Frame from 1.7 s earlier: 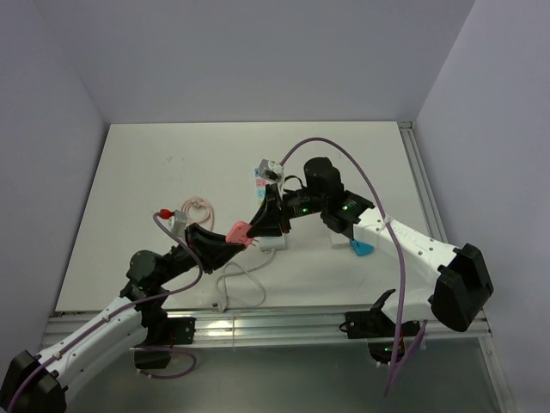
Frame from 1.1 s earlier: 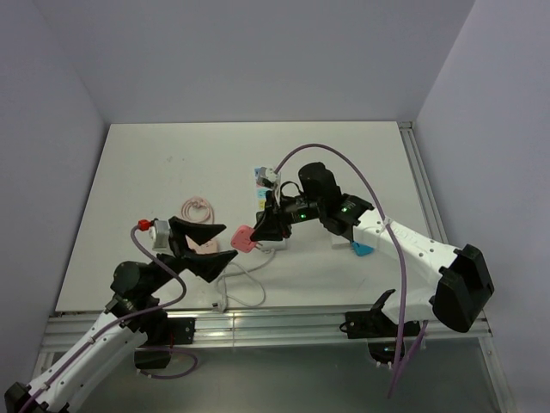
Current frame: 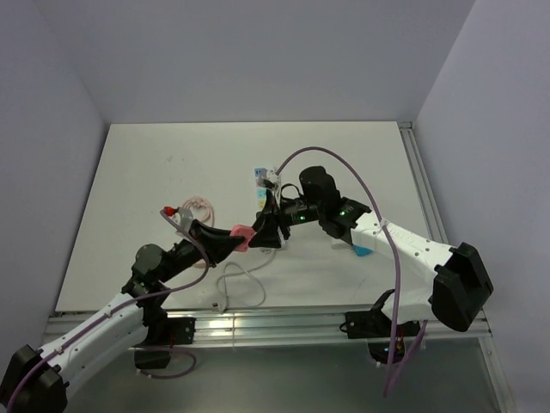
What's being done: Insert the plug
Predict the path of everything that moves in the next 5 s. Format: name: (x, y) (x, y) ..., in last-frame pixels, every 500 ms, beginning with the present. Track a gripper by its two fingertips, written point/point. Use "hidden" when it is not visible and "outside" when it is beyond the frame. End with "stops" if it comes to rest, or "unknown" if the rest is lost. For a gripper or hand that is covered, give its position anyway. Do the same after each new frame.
pink plug adapter: (242, 237) (232, 232) (226, 225) (223, 218) (229, 223) (230, 219) (195, 211) (156, 216) (137, 220) (140, 221) (168, 225)
round pink socket with coiled cord: (203, 252) (203, 252) (203, 252) (203, 252) (203, 252) (203, 252) (201, 251) (201, 250) (201, 251) (210, 253) (250, 241)
white power strip: (269, 208) (269, 208) (269, 208) (269, 208) (270, 211) (276, 218) stops
dark green cube adapter: (267, 224) (267, 224) (267, 224) (267, 224) (269, 227) (274, 234) (277, 236) (278, 237) hidden hidden (278, 237)
robot's left gripper: (241, 233)/(243, 236) (229, 230)/(232, 231) (225, 221)/(227, 221) (221, 215)/(224, 214) (228, 220)/(230, 219) (229, 217)/(232, 216) (195, 209)/(198, 207) (150, 215)/(153, 212) (133, 217)/(136, 214) (135, 219)/(139, 215) (169, 222)/(172, 220)
robot's right gripper: (248, 243)/(250, 229) (259, 222)/(267, 214) (263, 215)/(279, 209) (251, 215)/(268, 208) (258, 217)/(273, 212) (261, 223)/(277, 218) (247, 234)/(269, 224) (198, 257)/(219, 240) (174, 243)/(195, 228) (192, 238)/(212, 228) (223, 220)/(245, 217)

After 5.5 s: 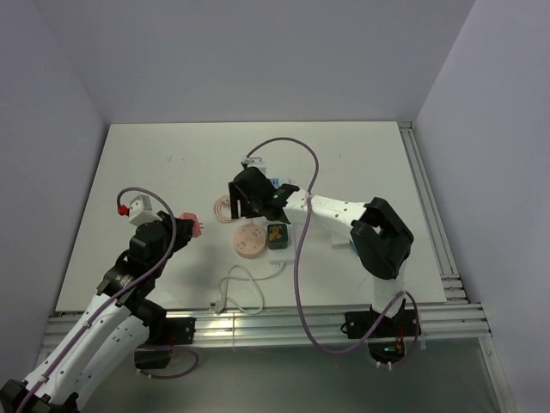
pink plug adapter: (189, 225) (206, 232) (209, 232) (194, 225) (189, 224) (189, 225) (195, 229) (204, 236) (206, 241) (204, 240) (210, 238)
round pink socket with coiled cord: (250, 241) (250, 241) (250, 241) (250, 241) (249, 242) (248, 242) (235, 248) stops
dark green cube adapter: (278, 237) (278, 237) (278, 237) (278, 238) (278, 238) (280, 240) (284, 244) stops
robot's left gripper: (188, 223)/(191, 220) (211, 229)/(214, 227) (211, 228)/(215, 226) (186, 218)/(189, 216) (186, 222)/(189, 220) (186, 222)/(190, 220) (192, 227)/(196, 225) (203, 233)/(207, 232) (205, 238)/(209, 236) (197, 236)/(200, 233) (206, 233)/(209, 231)
robot's right gripper: (233, 211)/(255, 208) (261, 222)/(281, 218) (265, 215)/(278, 211) (253, 227)/(264, 220) (233, 239)/(251, 227) (237, 242)/(258, 229) (228, 253)/(248, 243) (245, 224)/(268, 216) (255, 222)/(279, 217) (257, 219)/(281, 215) (258, 218)/(282, 213)

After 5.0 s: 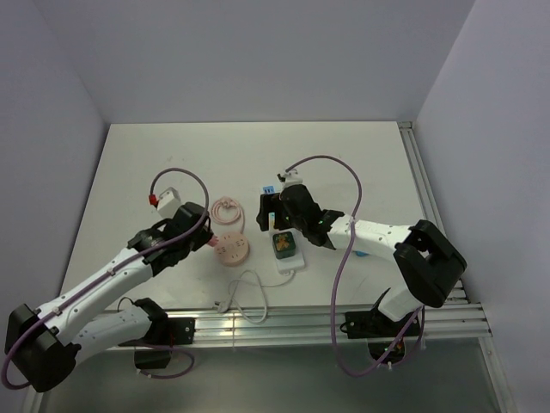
pink plug adapter: (209, 237) (225, 248) (226, 249) hidden hidden hidden hidden hidden hidden hidden hidden
robot's left gripper: (204, 233)/(208, 230) (218, 241)/(222, 240) (216, 242)/(220, 240) (219, 239)/(223, 238) stops

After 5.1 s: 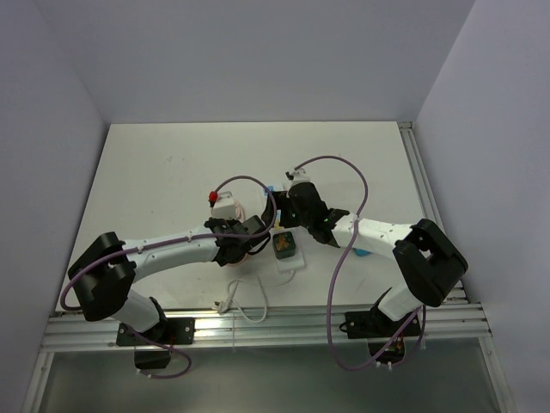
robot's left gripper: (220, 239)/(224, 238) (220, 238)/(225, 237) (221, 238)/(225, 237) (221, 241)/(225, 240) (222, 241)/(226, 239) (224, 238)/(229, 237) (217, 248)/(233, 244) (209, 248)/(239, 242) (206, 229)/(237, 220) (231, 238)/(260, 235) (245, 251)/(273, 248)
robot's right gripper: (263, 216)/(286, 213) (263, 215)/(286, 212) (263, 214)/(286, 212) (263, 215)/(286, 213) (264, 214)/(287, 212) (264, 214)/(287, 213) (265, 213)/(288, 212) (266, 214)/(288, 212) (269, 212)/(292, 211) (307, 209)/(333, 215) (330, 229)/(355, 239)

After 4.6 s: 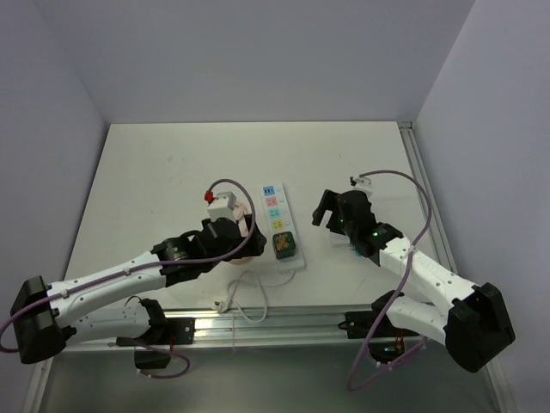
blue plug adapter: (362, 244) (364, 245) (366, 245) (366, 246) (367, 246) (367, 246) (367, 246) (367, 246) (366, 244) (363, 235) (361, 219)
round pink socket with coiled cord: (237, 248) hidden hidden hidden (228, 236) stops
robot's left gripper: (236, 240)/(264, 238) (246, 253)/(273, 249) (240, 252)/(267, 246) (229, 238)/(255, 231) (230, 235)/(257, 230) (234, 233)/(261, 229) (238, 231)/(265, 230) (237, 231)/(264, 230) (237, 232)/(264, 230) (237, 232)/(264, 231) (245, 227)/(267, 228)
robot's right gripper: (314, 213)/(340, 220) (329, 231)/(354, 241) (325, 234)/(348, 241) (322, 234)/(348, 241) (347, 222)/(370, 240) (359, 231)/(374, 257) (369, 233)/(372, 261) (369, 237)/(371, 264) (368, 231)/(370, 255) (366, 233)/(369, 252) (365, 209)/(372, 229)

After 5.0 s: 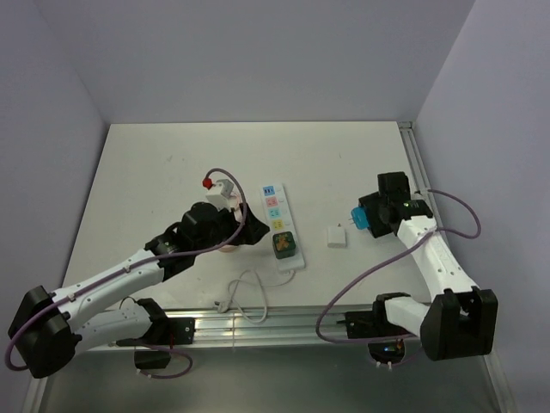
blue plug adapter: (361, 218) (337, 211) (313, 204) (299, 201) (298, 201) (298, 201) (296, 202) (294, 201) (288, 203) (279, 208) (274, 213)
robot's left gripper: (246, 226)/(268, 227) (265, 216)/(281, 224) (276, 205)/(295, 215) (285, 199)/(304, 210) (293, 206)/(301, 211) (292, 204)/(303, 212) (283, 196)/(298, 204) (291, 198)/(294, 200) (286, 198)/(289, 200) (276, 207)/(279, 210) (270, 214)/(272, 217)
robot's right gripper: (362, 207)/(370, 227) (322, 187)/(335, 203) (299, 188)/(313, 202) (293, 191)/(307, 204) (291, 191)/(305, 205) (291, 189)/(305, 203) (289, 191)/(303, 204) (287, 192)/(301, 204) (283, 192)/(298, 201) (288, 184)/(306, 186) (281, 207)/(290, 198)

